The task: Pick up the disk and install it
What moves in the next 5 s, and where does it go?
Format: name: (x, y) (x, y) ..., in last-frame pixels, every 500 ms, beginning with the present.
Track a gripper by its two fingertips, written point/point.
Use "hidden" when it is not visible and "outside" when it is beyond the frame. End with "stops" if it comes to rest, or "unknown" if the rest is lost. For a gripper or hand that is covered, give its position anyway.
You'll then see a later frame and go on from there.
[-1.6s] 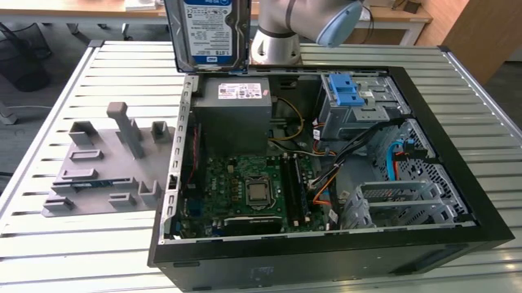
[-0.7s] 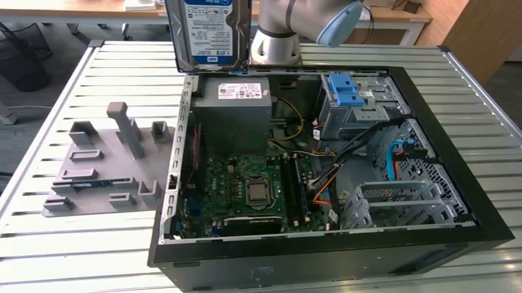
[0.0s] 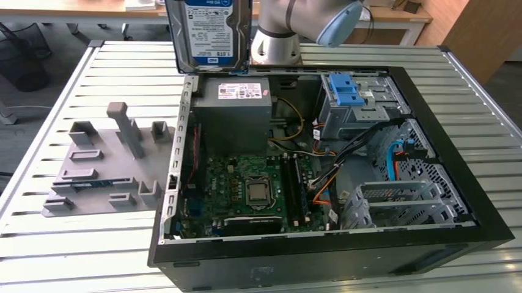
hard disk in blue caddy: (210, 24) (211, 29) (213, 33) (215, 35) (218, 38) (225, 41) (232, 43) (244, 45) (256, 46) (266, 47) (273, 50)
gripper: outside/(182, 2) outside/(183, 9) (187, 1)/(185, 11) (189, 4)/(187, 14) (189, 7)/(188, 17) (191, 11)/(190, 22) (205, 13)/(204, 23) (219, 14)/(219, 24) (231, 15)/(232, 26) (242, 16)/(243, 27) (246, 18)/(247, 28)

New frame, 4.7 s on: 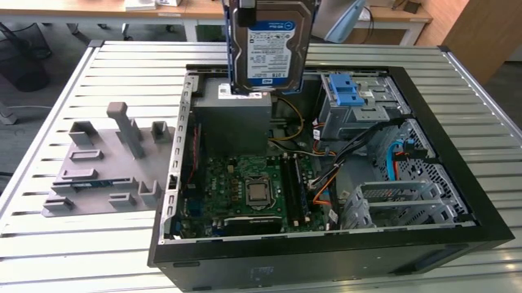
hard disk in blue caddy: (270, 47) (275, 51) (280, 56) (285, 60) (290, 64) (296, 69) (303, 73) (310, 78) (315, 80) (318, 81) (319, 82)
gripper: (245, 16)/(246, 27) (246, 20)/(247, 30) (247, 27)/(248, 38) (248, 33)/(249, 45) (258, 36)/(260, 48) (276, 37)/(279, 49) (283, 40)/(287, 53) (285, 48)/(288, 61) (288, 51)/(292, 64) (292, 51)/(295, 64) (293, 51)/(296, 64)

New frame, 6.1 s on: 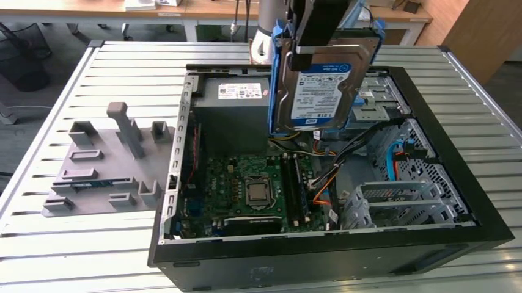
hard disk in blue caddy: (321, 85) (321, 89) (324, 98) (327, 107) (329, 110) (339, 112) (347, 115) (351, 124) (356, 131) (360, 136) (360, 136)
gripper: (294, 55)/(298, 69) (295, 59)/(299, 74) (297, 67)/(300, 83) (299, 76)/(302, 92) (301, 79)/(305, 95) (313, 79)/(317, 96) (320, 84)/(324, 101) (324, 92)/(329, 110) (329, 102)/(334, 121) (331, 104)/(337, 123) (331, 105)/(338, 124)

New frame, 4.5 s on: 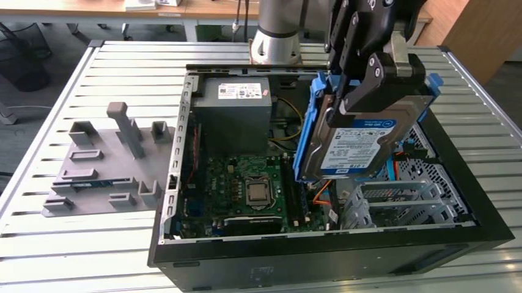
hard disk in blue caddy: (360, 136) (360, 136) (360, 137) (363, 141) (367, 144) (372, 145) (377, 145) (380, 145) (383, 146) (385, 147) (389, 149)
gripper: (331, 104)/(337, 123) (331, 105)/(338, 124) (331, 106)/(338, 125) (334, 112)/(341, 131) (340, 114)/(346, 133) (346, 114)/(353, 134) (350, 115)/(358, 134) (354, 115)/(362, 134) (357, 116)/(364, 135) (358, 118)/(366, 137) (362, 119)/(370, 138)

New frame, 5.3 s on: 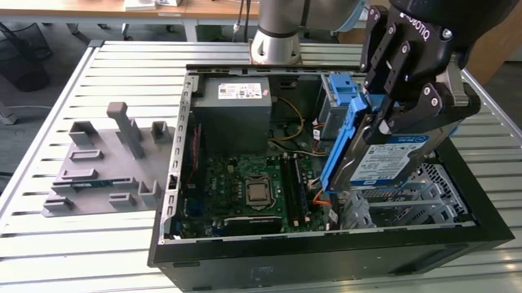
hard disk in blue caddy: (391, 150) (396, 150) (401, 150) (406, 150) (410, 150) (415, 150) (419, 150) (423, 150) (427, 150) (431, 150) (435, 150)
gripper: (365, 119)/(374, 139) (370, 120)/(379, 139) (375, 120)/(384, 139) (380, 120)/(390, 139) (385, 120)/(395, 139) (390, 120)/(400, 139) (395, 120)/(405, 139) (400, 121)/(410, 140) (405, 121)/(416, 140) (410, 121)/(421, 140) (413, 121)/(424, 140)

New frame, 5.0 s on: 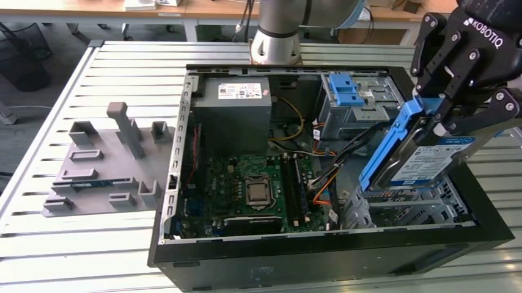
gripper: (413, 121)/(424, 140) (413, 122)/(424, 141) (415, 124)/(426, 143) (417, 124)/(428, 143) (417, 124)/(429, 143) (418, 125)/(429, 144) (418, 127)/(428, 146) (417, 129)/(428, 148) (417, 130)/(427, 149) stops

